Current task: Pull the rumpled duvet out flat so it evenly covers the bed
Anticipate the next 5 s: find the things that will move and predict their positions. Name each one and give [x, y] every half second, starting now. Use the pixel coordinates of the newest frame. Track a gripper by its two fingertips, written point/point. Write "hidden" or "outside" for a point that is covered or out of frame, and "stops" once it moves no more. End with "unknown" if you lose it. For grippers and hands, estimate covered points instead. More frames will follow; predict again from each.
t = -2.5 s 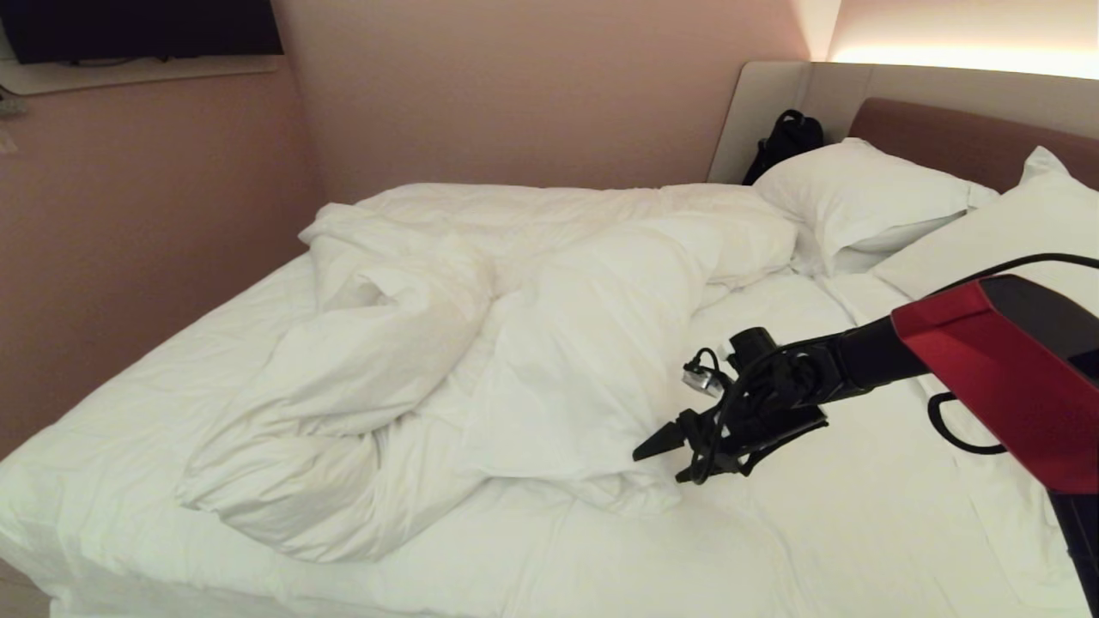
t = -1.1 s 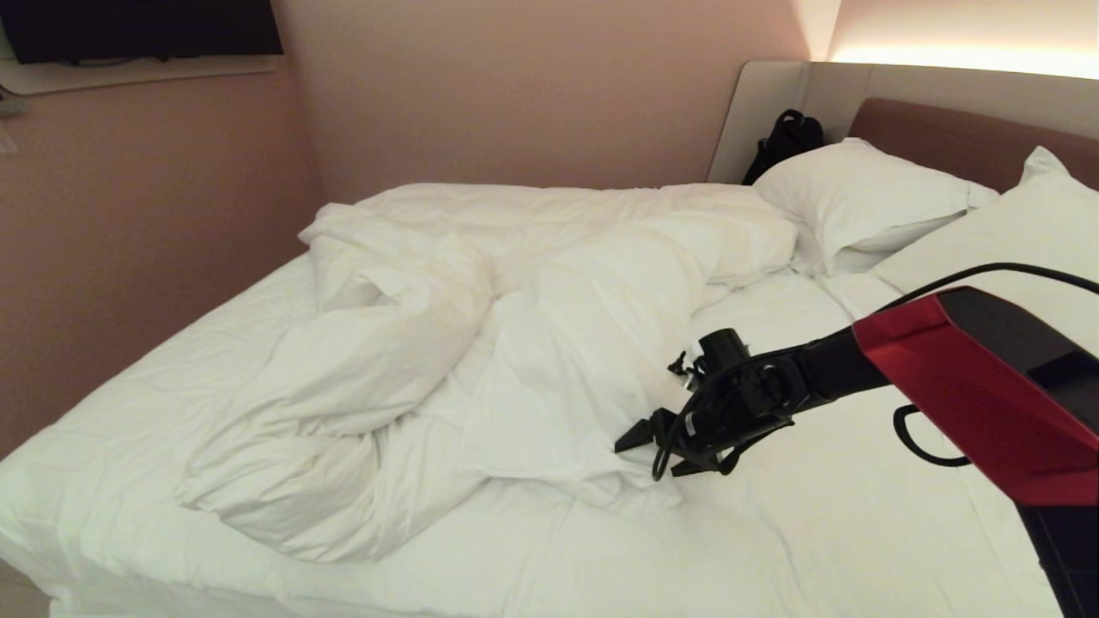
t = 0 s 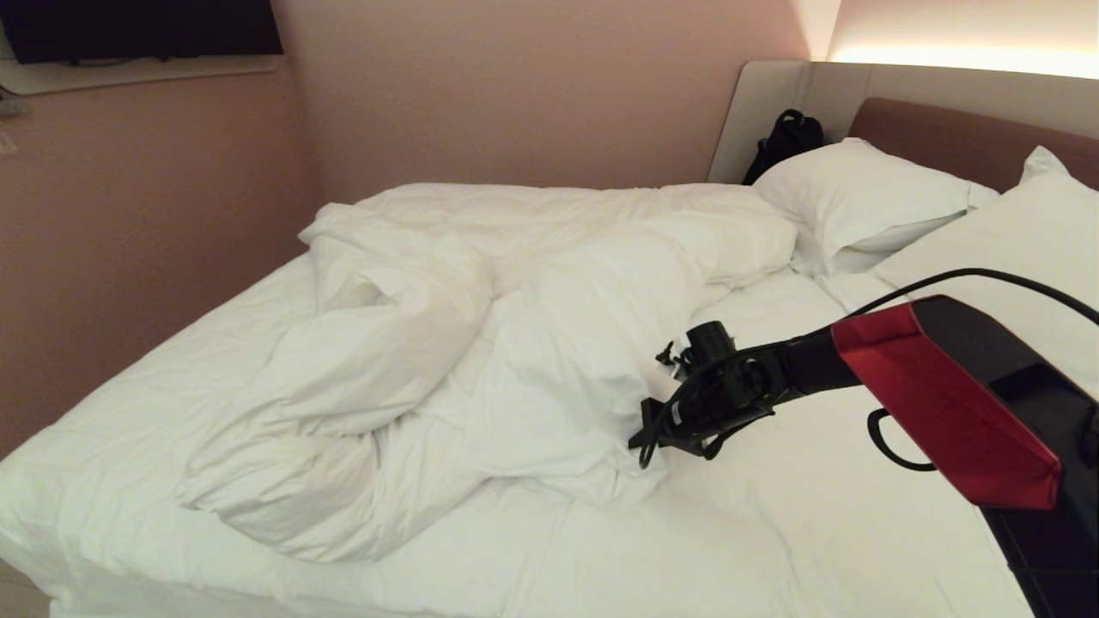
white duvet: [486, 343] [488, 343] [496, 343] [505, 338] [510, 340] [516, 342] [523, 345] [545, 360] [573, 375] [601, 388] [617, 402]
robot's right gripper: [626, 447]/[626, 447] [636, 446]/[636, 446] [679, 422]/[679, 422] [746, 406]/[746, 406] [783, 408]/[783, 408] [789, 432]/[789, 432] [806, 462]/[806, 462] [880, 514]/[880, 514] [974, 526]/[975, 526] [1052, 521]/[1052, 521] outside

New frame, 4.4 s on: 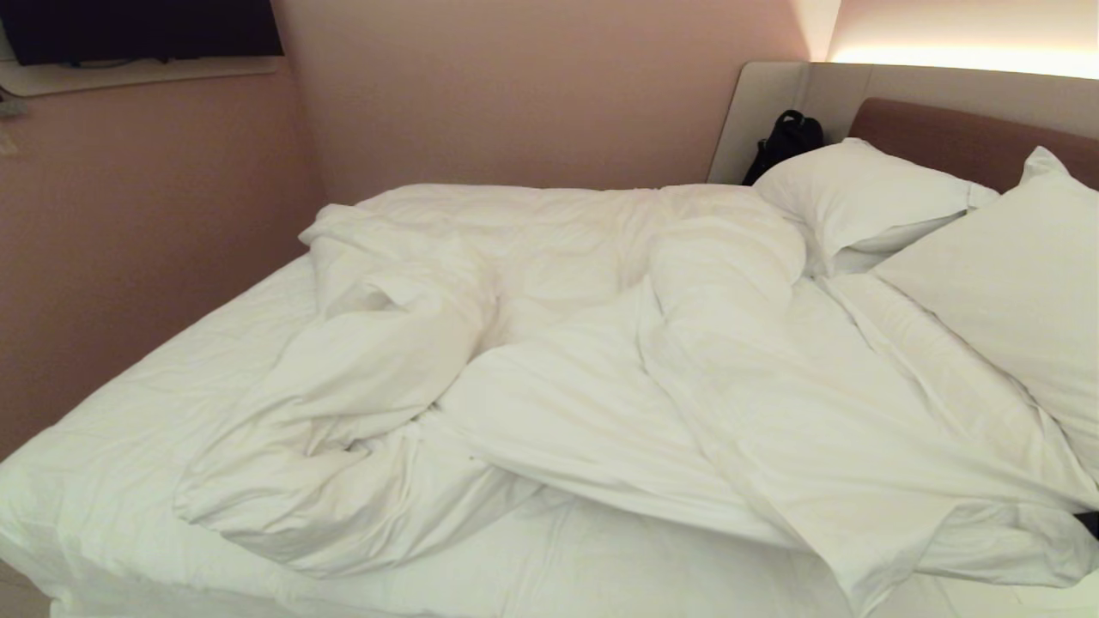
white duvet: [598, 386] [615, 397] [625, 422] stops
robot's right gripper: [1039, 527]/[1039, 527] outside outside outside outside outside outside outside [1073, 418]/[1073, 418] [1033, 441]/[1033, 441] [997, 448]/[997, 448]

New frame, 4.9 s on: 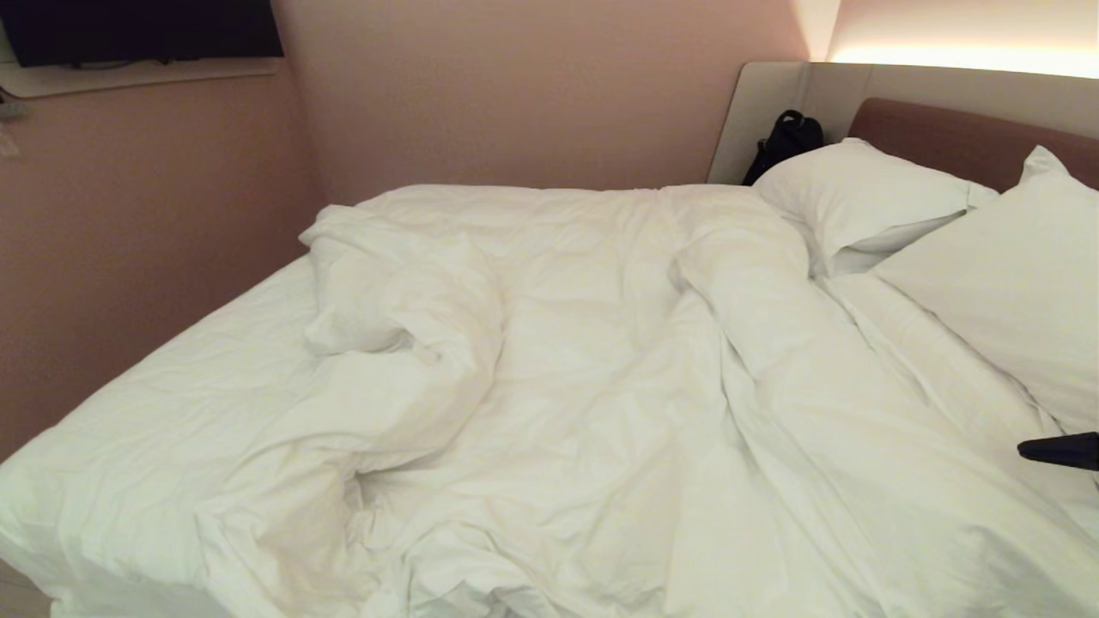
robot's right gripper: [1002, 446]/[1002, 447] [979, 444]/[988, 467] [940, 444]/[958, 480] [922, 459]/[947, 496] [930, 477]/[954, 506] [943, 493]/[943, 493] [966, 492]/[967, 492] [1031, 478]/[1031, 478] [1029, 488]/[1030, 488] [1038, 499]/[1058, 523] [1024, 499]/[1048, 533]

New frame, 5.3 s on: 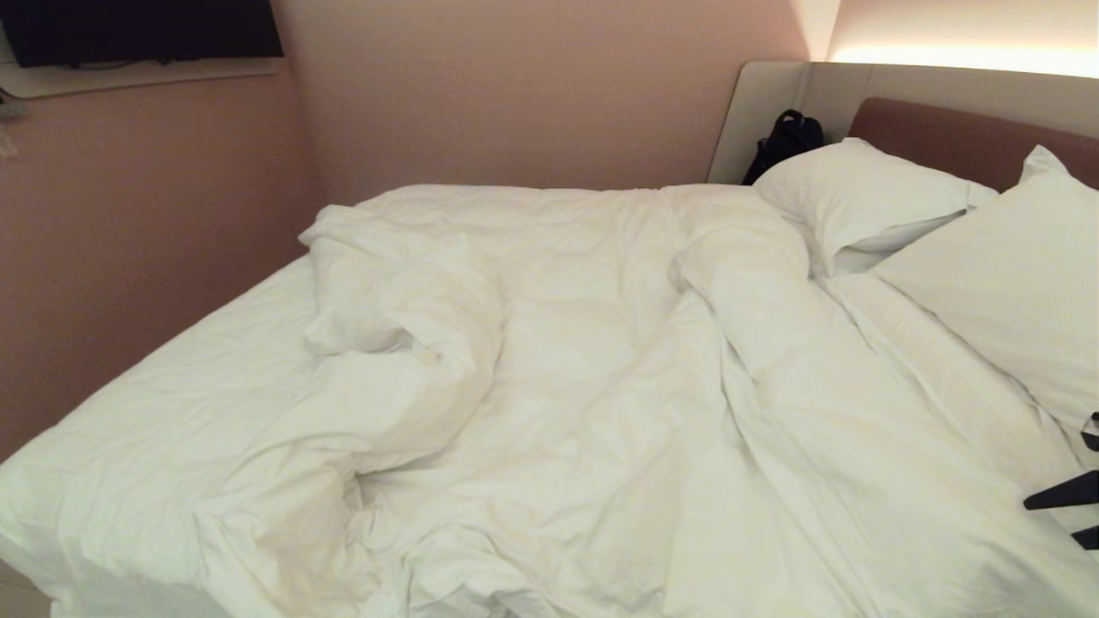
robot's right gripper: [1008, 499]/[1032, 537] [997, 501]/[1022, 540] [986, 499]/[1012, 537] [983, 496]/[1009, 533] [983, 496]/[1009, 533] [981, 495]/[1007, 531] [979, 495]/[1005, 530] [971, 497]/[997, 534] [971, 505]/[999, 543] [978, 515]/[993, 535] [986, 525]/[986, 525]

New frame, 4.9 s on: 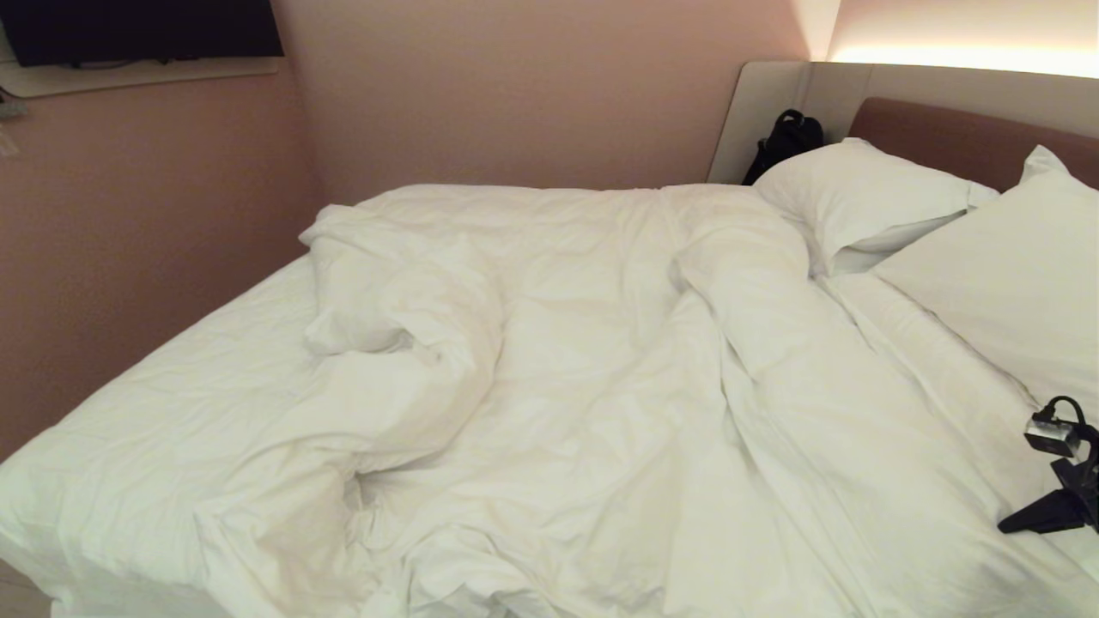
robot's right gripper: [986, 525]/[986, 525] [986, 525]/[986, 525] [986, 525]/[986, 525] [999, 525]/[999, 525] [1050, 521]/[1050, 522] outside outside outside outside outside outside

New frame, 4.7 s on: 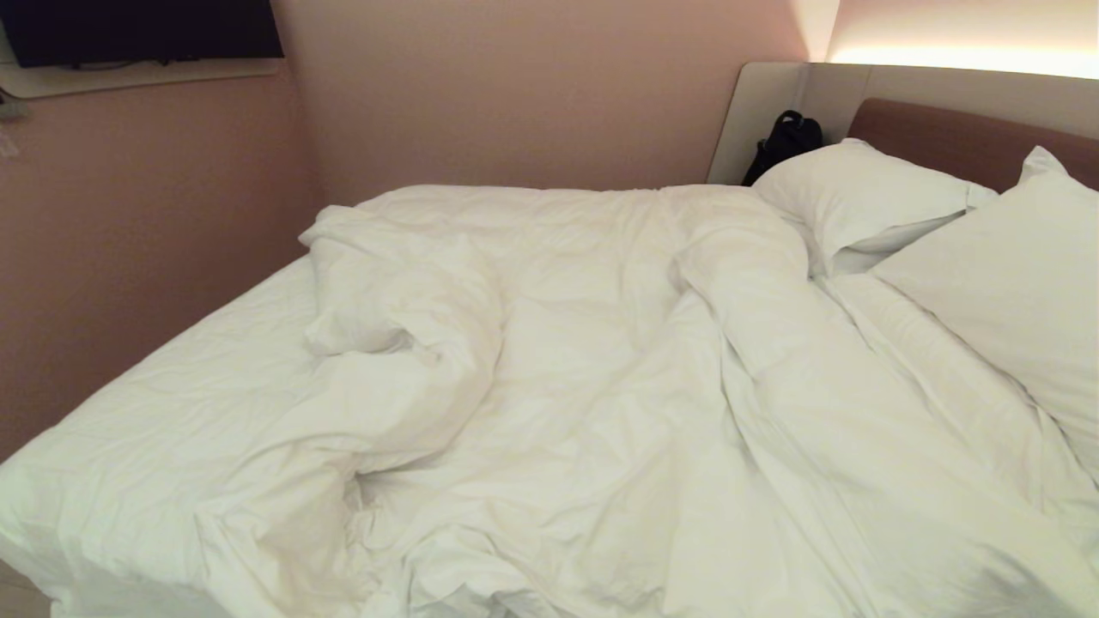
robot's right gripper: outside outside outside outside outside [1083, 249]/[1089, 365] outside outside outside [1085, 590]/outside [1063, 596]/outside

